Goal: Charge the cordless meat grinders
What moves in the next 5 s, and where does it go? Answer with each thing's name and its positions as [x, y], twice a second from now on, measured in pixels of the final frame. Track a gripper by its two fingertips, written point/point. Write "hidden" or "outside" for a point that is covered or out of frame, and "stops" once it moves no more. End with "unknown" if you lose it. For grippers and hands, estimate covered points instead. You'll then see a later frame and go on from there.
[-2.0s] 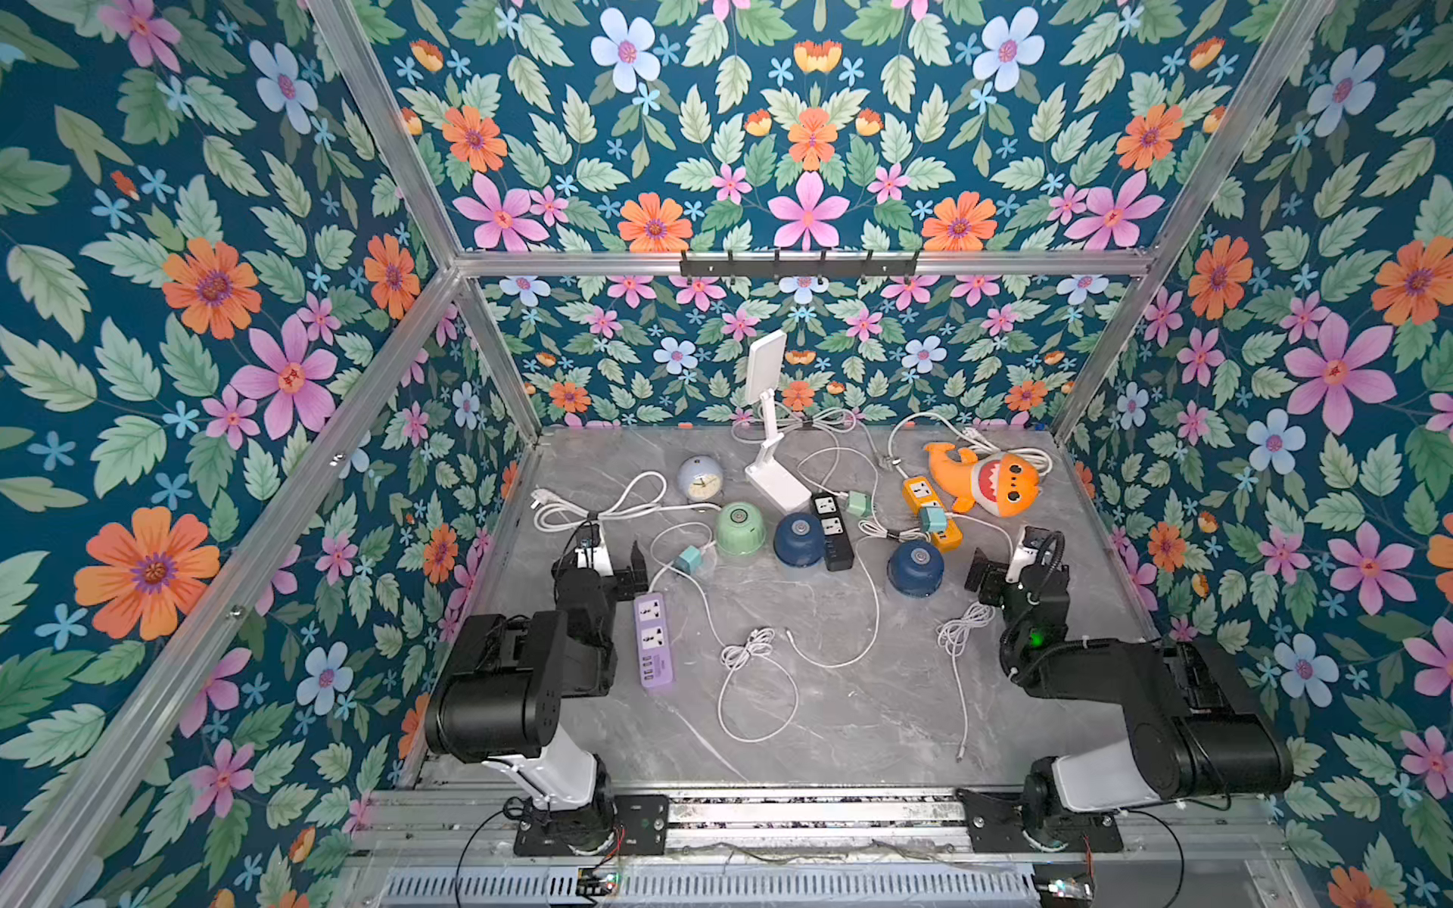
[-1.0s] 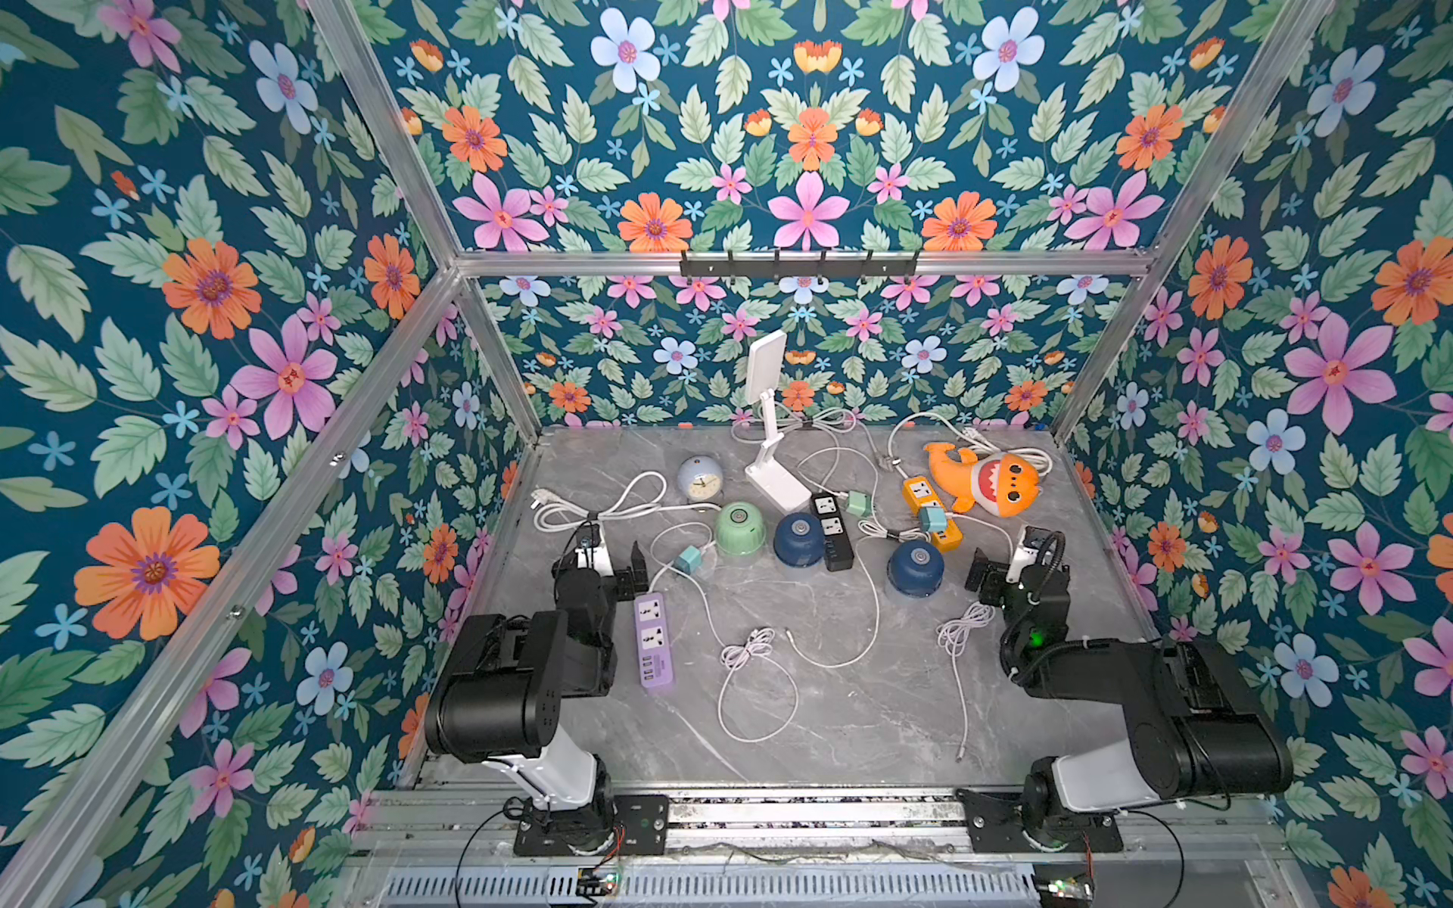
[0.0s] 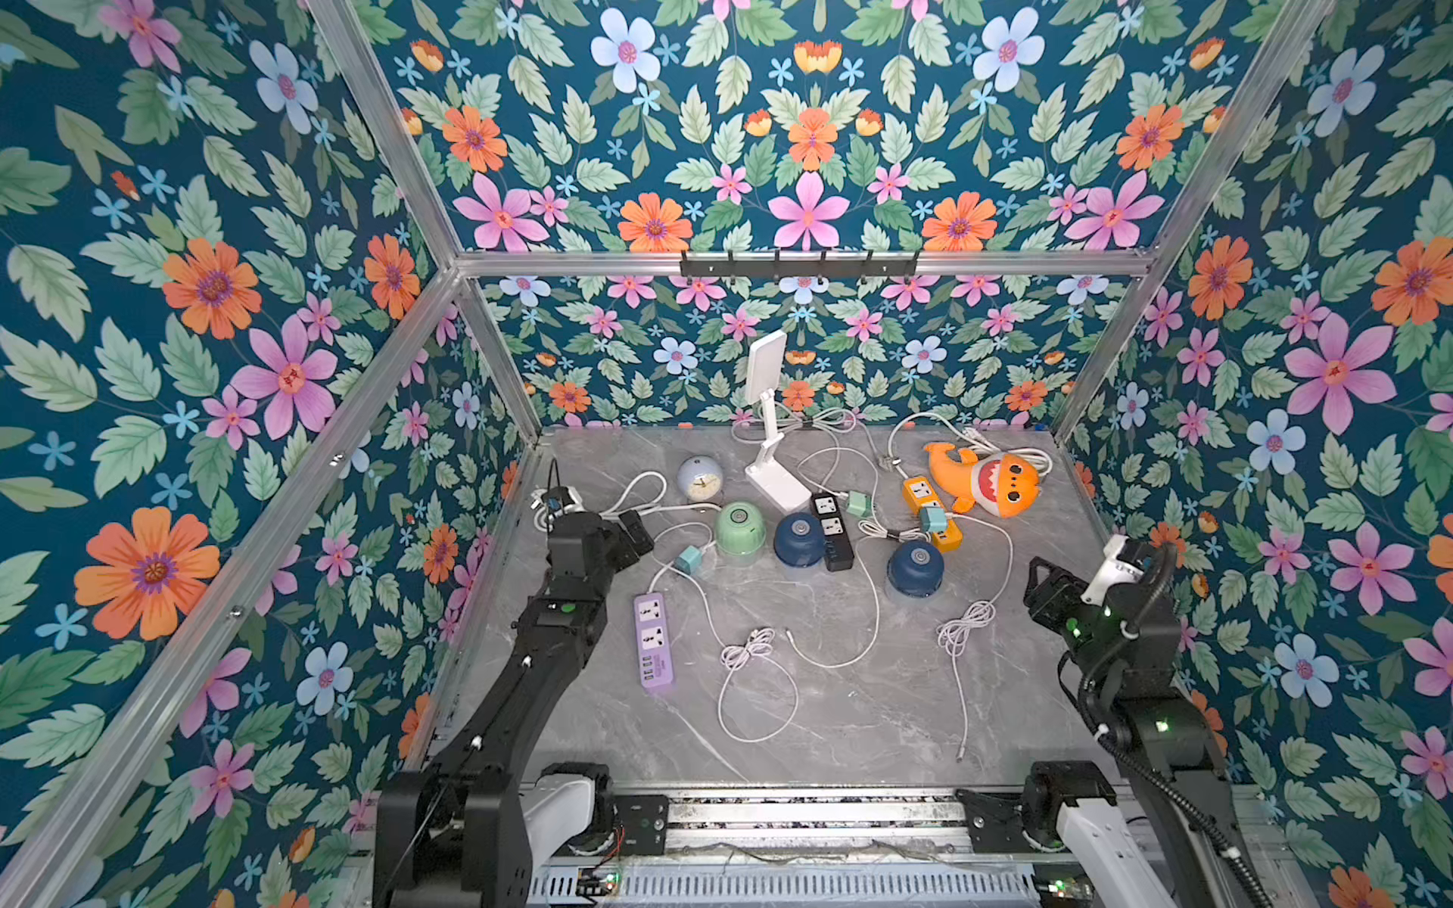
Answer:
dark blue meat grinder: [915, 567] [915, 567] [915, 567] [915, 567] [926, 556] [847, 595] [824, 607] stops
robot's left gripper: [588, 541]/[639, 515] [670, 623]/[717, 602] [679, 626]/[727, 604] [682, 626]/[730, 604] [684, 620]/[732, 598] [681, 609]/[731, 589] [672, 626]/[722, 605] [676, 617]/[727, 597] [699, 552]/[747, 548] [820, 612]/[866, 631] [821, 625]/[863, 639]
robot's right gripper: [1030, 561]/[1060, 577] [920, 576]/[968, 591] [897, 566]/[950, 576] [886, 574]/[939, 578] [899, 559]/[948, 560] [819, 611]/[858, 584] [800, 626]/[837, 596] [799, 608]/[840, 577] [894, 614]/[932, 608] [944, 722]/[977, 732] [946, 735]/[971, 743]

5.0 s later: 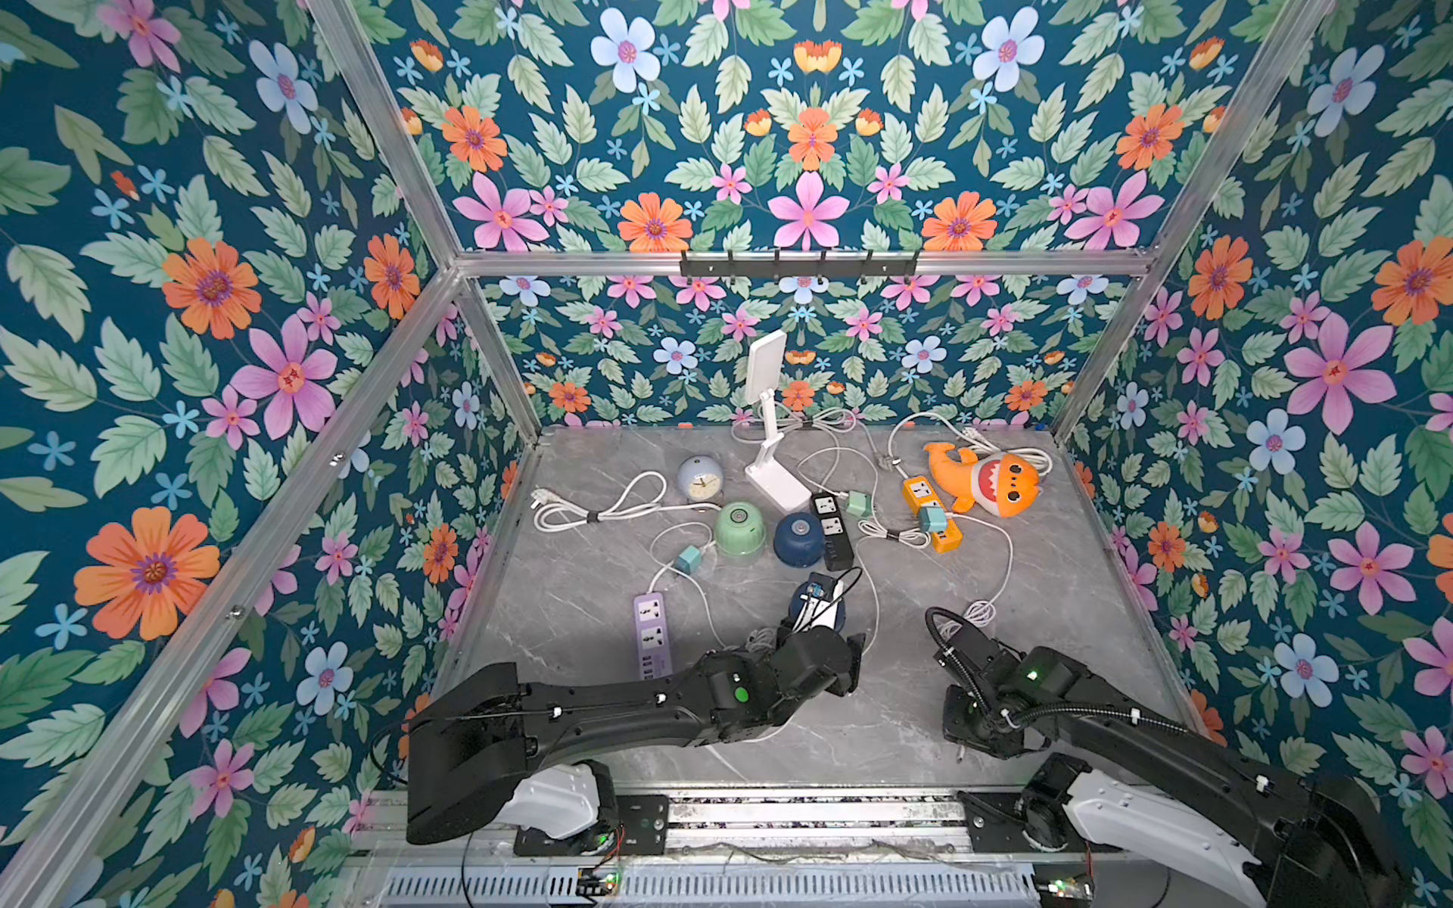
white charging cable: [965, 631] [965, 631] [965, 631] [956, 613] [920, 575] [914, 568] [911, 572] stops
robot's left gripper: [821, 625]/[863, 639] [819, 628]/[860, 642] [820, 628]/[861, 641] [838, 602]/[866, 604] [869, 577]/[883, 573] [883, 561]/[890, 557] stops
robot's right gripper: [946, 735]/[971, 743] [952, 742]/[968, 747] [962, 742]/[967, 744] [937, 653]/[938, 654] [911, 543]/[911, 543] [902, 524]/[902, 525] [897, 525]/[897, 525] [899, 527]/[899, 527] stops

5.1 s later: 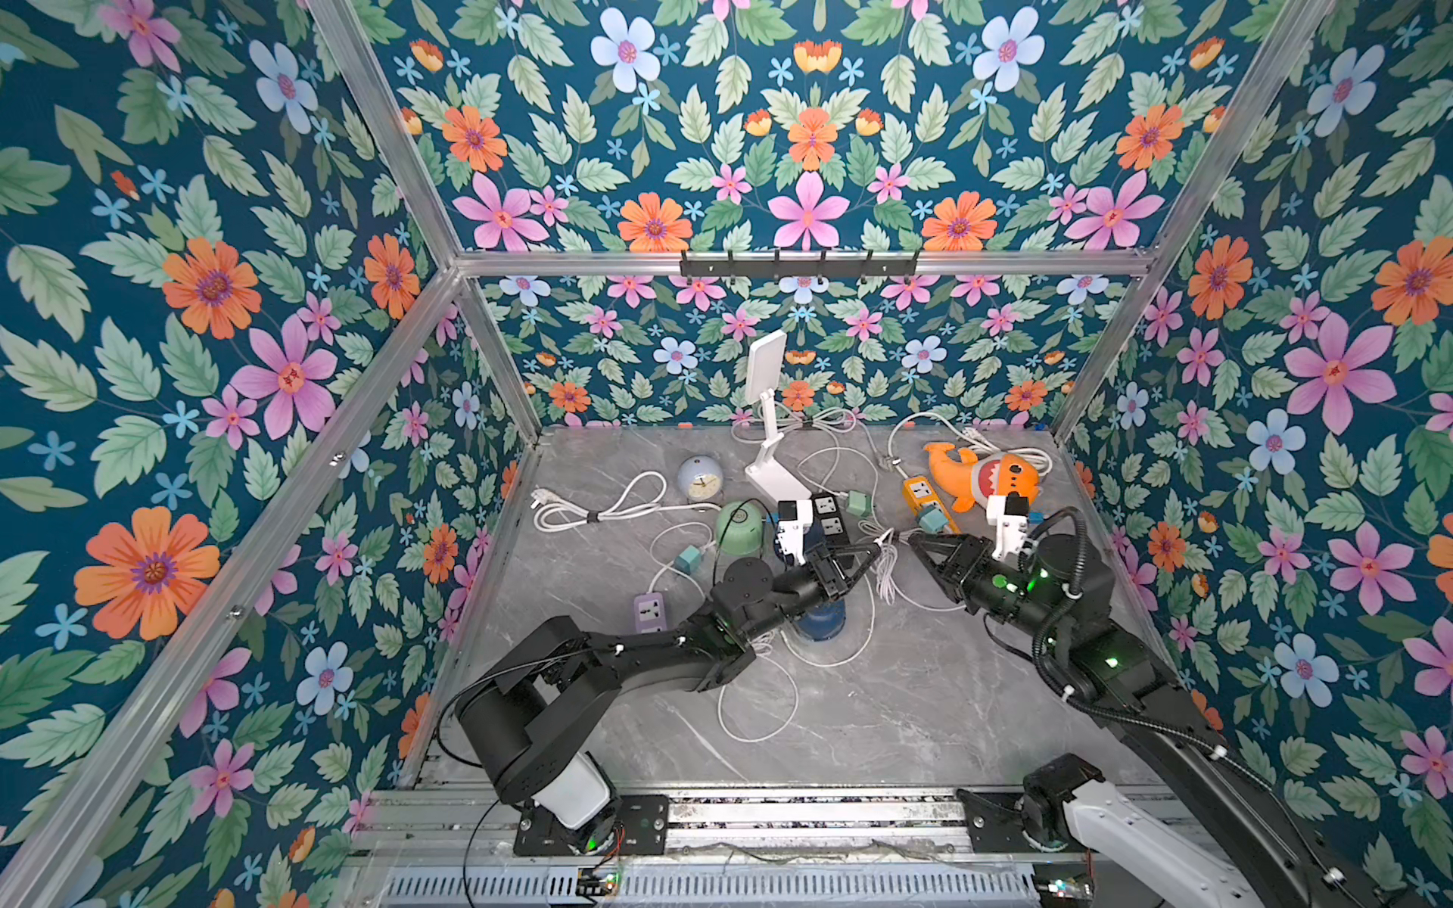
white charging cable: [899, 574] [892, 599] [884, 624] [879, 634] stops
robot's left gripper: [876, 547]/[877, 546] [863, 615]/[865, 615] [819, 673]/[821, 674] [815, 685]/[818, 685] [817, 688]/[819, 688] [817, 690]/[819, 690] [818, 691]/[820, 692] [816, 693]/[818, 694] [822, 692]/[824, 693] stops
robot's right gripper: [910, 537]/[914, 544] [927, 599]/[963, 597] [862, 687]/[883, 650] [836, 686]/[845, 659] [821, 687]/[827, 667] [819, 689]/[824, 672] [826, 693]/[831, 670] [822, 692]/[826, 672] [832, 692]/[838, 668] stops

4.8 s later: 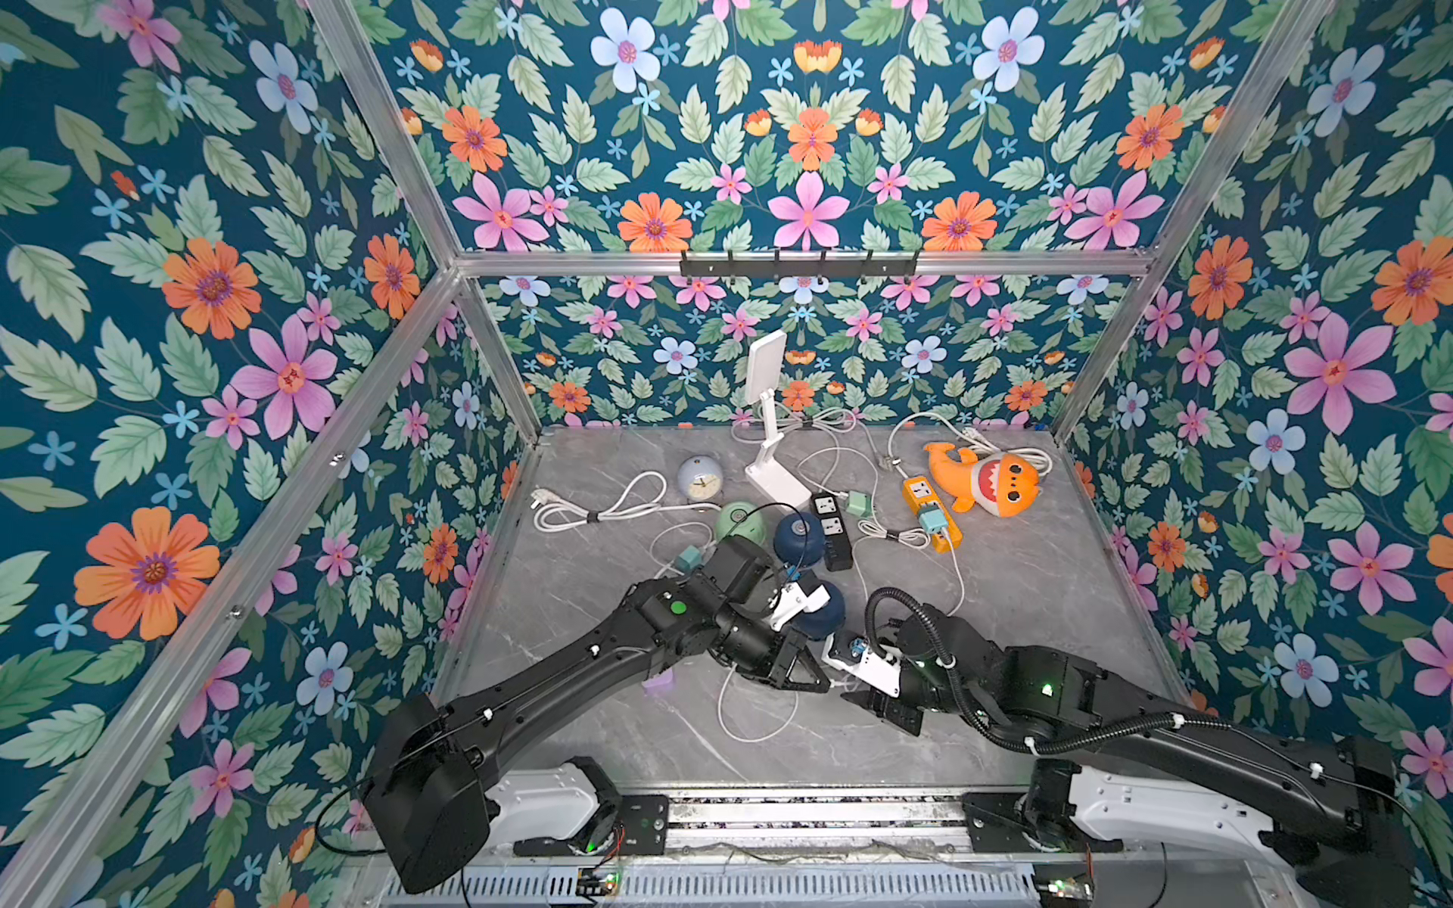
white charging cable: [879, 640] [879, 640] [879, 641] [879, 651] [883, 658] [879, 657] [872, 656] [871, 656] [870, 656] [875, 664] [884, 674]
robot's left gripper: [828, 689]/[830, 689] [828, 691]/[830, 692] [830, 691]/[831, 691] [805, 664]/[826, 663] [764, 622]/[795, 630] [762, 587]/[798, 600] [772, 608]/[808, 630] [778, 633]/[815, 663] [788, 612]/[825, 643] [797, 602]/[833, 633] [792, 595]/[835, 627]
robot's right gripper: [843, 697]/[850, 667] [834, 691]/[839, 667] [833, 691]/[836, 674] [842, 680]/[842, 678] [921, 605]/[922, 604] [887, 589]/[888, 589] [860, 594]/[861, 594] [847, 600]/[848, 600] [838, 609]/[839, 608] [839, 609]/[841, 609] [836, 631]/[838, 631]

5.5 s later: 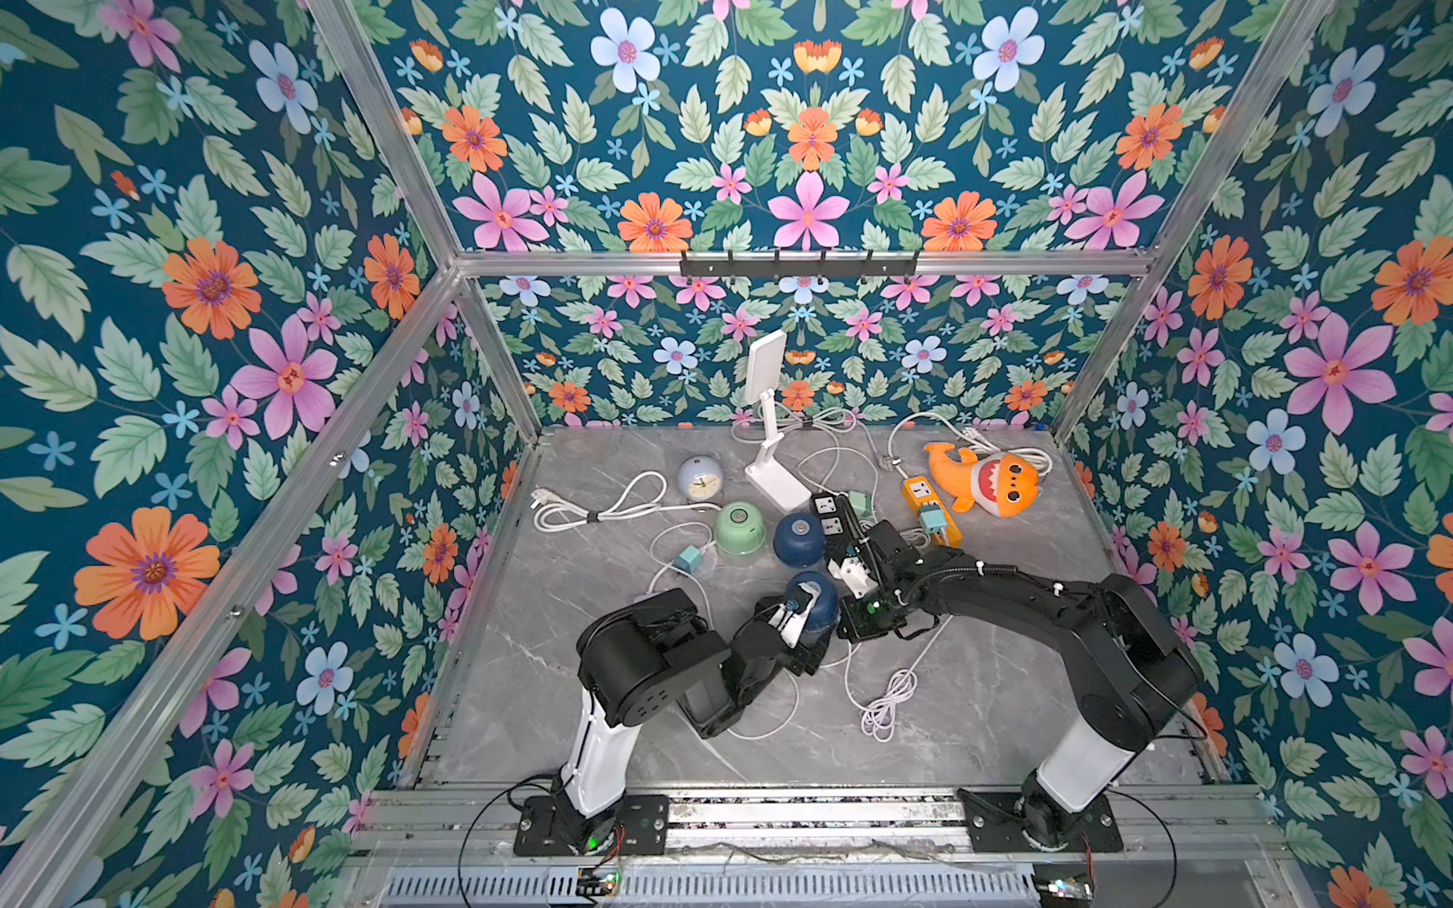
dark blue meat grinder: [810, 602] [809, 573] [810, 549] [817, 546] [822, 545] [822, 545] [823, 546] [824, 549] [826, 555] [825, 563] [824, 567]
white charging cable: [892, 686] [896, 668] [897, 652] [885, 645] stops
robot's left gripper: [792, 597]/[831, 625] [786, 592]/[827, 621] [786, 529]/[832, 560] [794, 522]/[835, 559] [793, 526]/[835, 564] [795, 527]/[836, 566] [798, 531]/[838, 570] [799, 534]/[839, 574] [797, 545]/[837, 585] stops
robot's right gripper: [838, 635]/[839, 635] [856, 620]/[857, 619] [872, 607]/[873, 606] [863, 595]/[864, 594] [860, 592]/[861, 591] [859, 596]/[860, 595] [858, 595]/[859, 594] [857, 594]/[858, 593] [857, 597]/[858, 596] [857, 613]/[858, 612] [855, 615]/[857, 613]

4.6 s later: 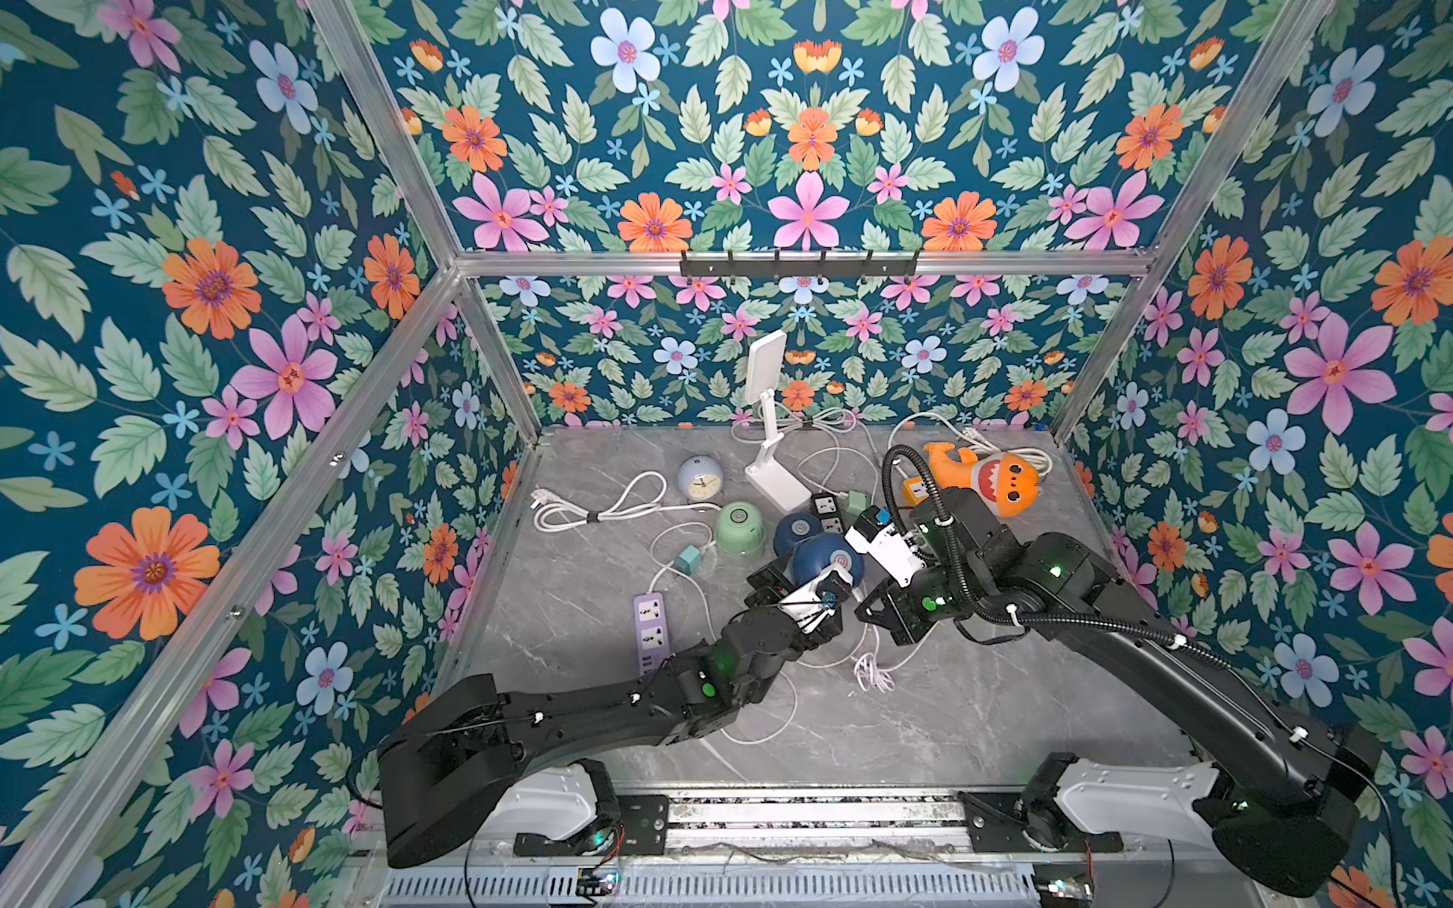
dark blue meat grinder: [824, 565] [825, 570] [825, 582] [819, 584] [819, 585] [831, 583] [865, 585] [899, 595] [933, 604] [919, 601] [906, 599]
white charging cable: [883, 651] [877, 652] [871, 654] [869, 654] [868, 656] [877, 656] [913, 650] [939, 652] [965, 654] stops
robot's left gripper: [797, 550]/[837, 591] [795, 555]/[836, 595] [794, 567]/[835, 607] [787, 572]/[829, 610] [791, 573]/[834, 610] [798, 571]/[840, 608] [844, 572]/[886, 611] [905, 584]/[948, 617] [909, 594]/[952, 623] [885, 594]/[935, 625] [863, 599]/[913, 630]
robot's right gripper: [856, 614]/[857, 613] [853, 616]/[856, 613] [858, 631]/[874, 616] [936, 607]/[960, 613] [908, 622]/[931, 634] [916, 626]/[916, 627] [977, 600]/[977, 600] [1011, 597]/[1011, 598] [1016, 604]/[1017, 604] [1001, 611]/[1002, 611] [987, 595]/[1000, 605]

